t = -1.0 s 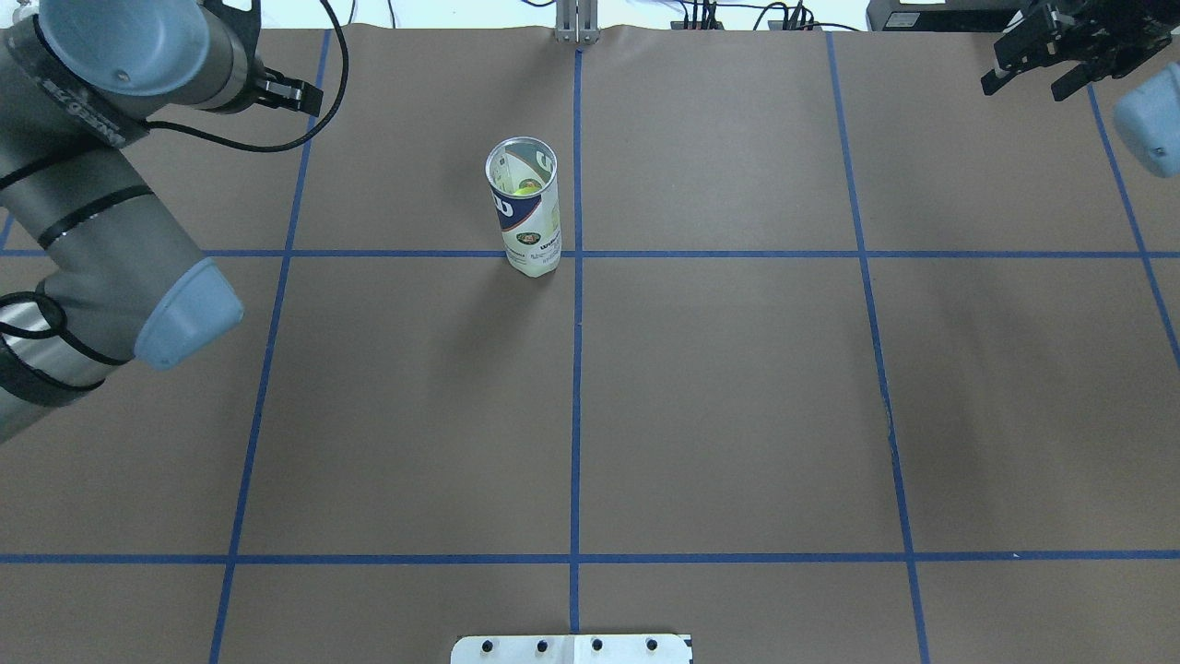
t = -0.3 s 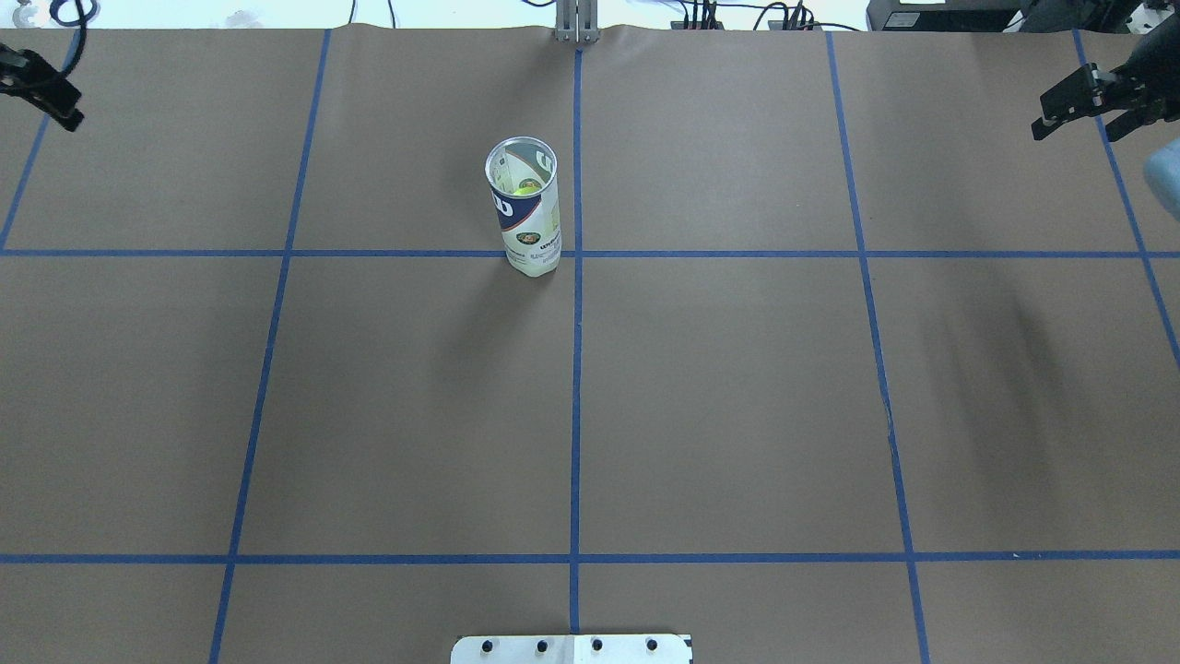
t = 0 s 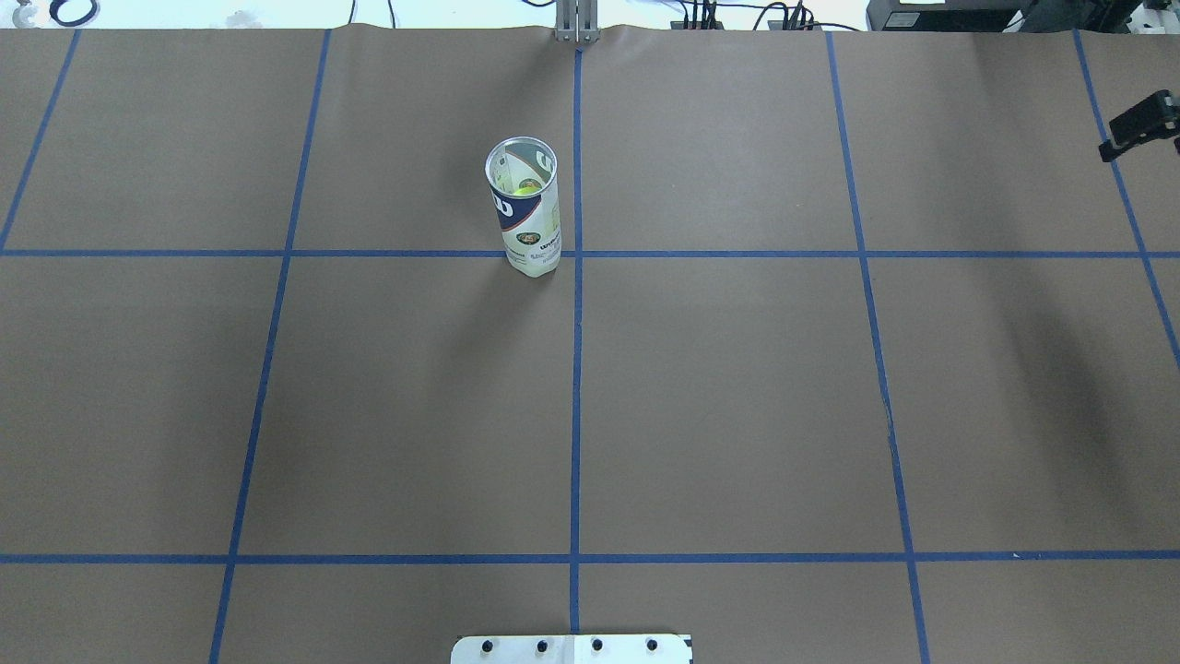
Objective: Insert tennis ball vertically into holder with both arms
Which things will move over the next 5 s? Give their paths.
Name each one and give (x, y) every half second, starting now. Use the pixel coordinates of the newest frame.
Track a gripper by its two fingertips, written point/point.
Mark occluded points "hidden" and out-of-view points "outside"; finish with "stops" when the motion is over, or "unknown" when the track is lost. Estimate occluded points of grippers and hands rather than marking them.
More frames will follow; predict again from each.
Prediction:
robot's right gripper: (1096, 155)/(1165, 150) outside outside outside outside outside outside outside stops

